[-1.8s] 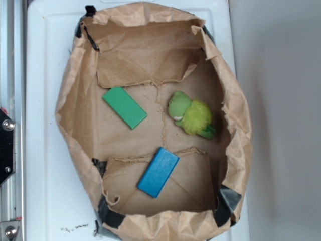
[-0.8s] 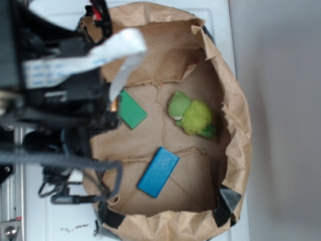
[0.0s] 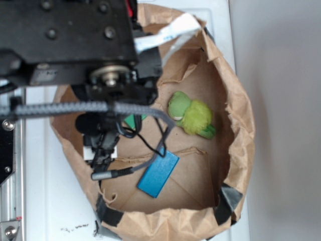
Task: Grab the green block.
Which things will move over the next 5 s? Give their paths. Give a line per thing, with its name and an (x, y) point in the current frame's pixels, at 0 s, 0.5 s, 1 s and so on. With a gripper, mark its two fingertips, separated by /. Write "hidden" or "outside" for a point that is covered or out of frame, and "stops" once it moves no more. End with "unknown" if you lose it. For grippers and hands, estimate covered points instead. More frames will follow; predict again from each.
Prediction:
black robot gripper: (104, 148)/(109, 68) (104, 148)/(110, 68) (108, 132)/(117, 58) (113, 109)/(136, 48) (112, 109)/(145, 56) (110, 116)/(150, 70) (111, 131)/(153, 87) (111, 132)/(153, 88) (110, 133)/(151, 90) (105, 135)/(147, 93) (107, 130)/(148, 88)

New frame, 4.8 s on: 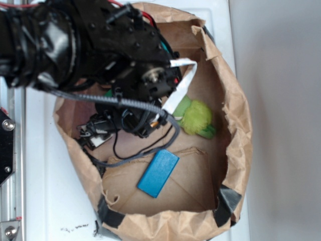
green block: (125, 107) (125, 107) (125, 107) (125, 107) (126, 106) (126, 107) (125, 104) (103, 111) (105, 111) (106, 111) (112, 108)
black robot gripper: (102, 135)/(144, 92) (113, 124)/(153, 82) (120, 117)/(159, 76) (122, 118)/(159, 79) (122, 118)/(158, 82) (121, 118)/(152, 85) (115, 116)/(139, 91) (92, 126)/(115, 101) (93, 126)/(117, 102) (95, 127)/(119, 104) (104, 126)/(125, 103)

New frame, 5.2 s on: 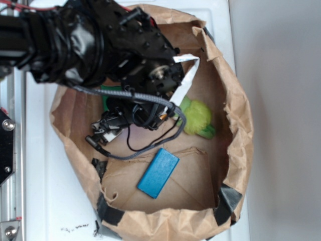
green block: (114, 107) (113, 107) (107, 108) (104, 109) (103, 109) (102, 110) (108, 110) (119, 109) (121, 109) (118, 122) (115, 135)
black robot gripper: (108, 126)/(128, 103) (105, 125)/(127, 102) (96, 126)/(121, 101) (92, 127)/(118, 100) (93, 127)/(116, 101) (95, 127)/(113, 102) (100, 125)/(119, 102) (111, 124)/(130, 101) (114, 126)/(132, 102) (117, 135)/(136, 110) (120, 144)/(140, 117)

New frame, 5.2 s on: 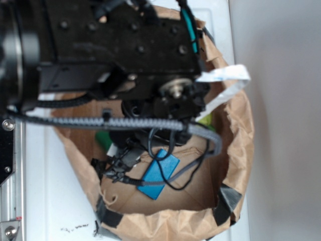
green block: (114, 140) (118, 118) (121, 105) stops
black robot gripper: (121, 148)/(141, 120) (127, 148)/(149, 114) (125, 153)/(153, 103) (131, 144)/(163, 90) (137, 141)/(160, 80) (120, 146)/(124, 80) (123, 147)/(123, 83) (129, 138)/(129, 78) (129, 138)/(129, 79) (131, 118)/(128, 61) (135, 97)/(130, 41)

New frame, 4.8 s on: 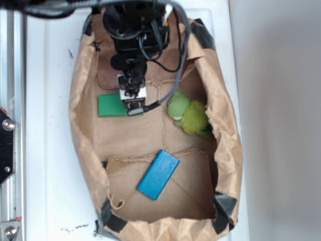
black robot gripper: (132, 98)/(126, 43) (136, 97)/(132, 41) (130, 101)/(126, 45) (128, 107)/(122, 52) (126, 111)/(119, 56) (120, 113)/(113, 59) (123, 117)/(115, 64) (129, 121)/(120, 70) (128, 124)/(120, 78) (127, 124)/(119, 87) (124, 116)/(119, 89)

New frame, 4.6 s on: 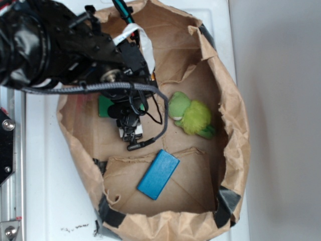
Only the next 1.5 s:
green block: (121, 105) (120, 102) (119, 97) (116, 86)
black robot gripper: (126, 124)/(119, 88) (124, 114)/(119, 90) (124, 109)/(120, 86) (124, 99)/(121, 73)

